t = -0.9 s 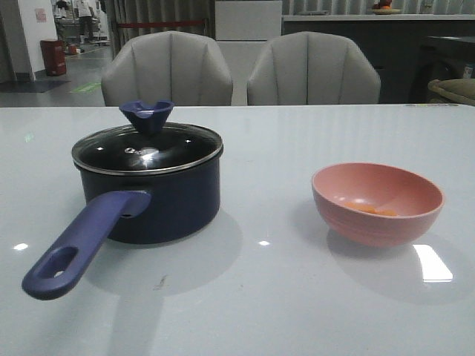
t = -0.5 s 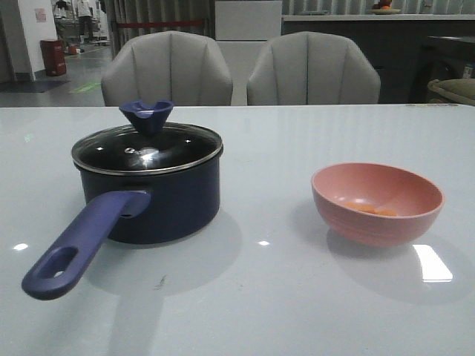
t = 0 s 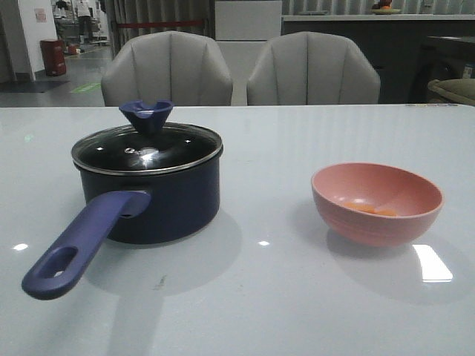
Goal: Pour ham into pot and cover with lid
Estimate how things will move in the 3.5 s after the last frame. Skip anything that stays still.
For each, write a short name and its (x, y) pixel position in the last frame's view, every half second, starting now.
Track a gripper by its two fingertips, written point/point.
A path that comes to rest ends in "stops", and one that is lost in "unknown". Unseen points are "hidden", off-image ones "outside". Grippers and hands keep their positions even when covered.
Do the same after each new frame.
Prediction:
robot's left gripper: outside outside outside outside outside (116, 63)/(169, 55) (156, 98)/(205, 96) (162, 119)/(211, 118)

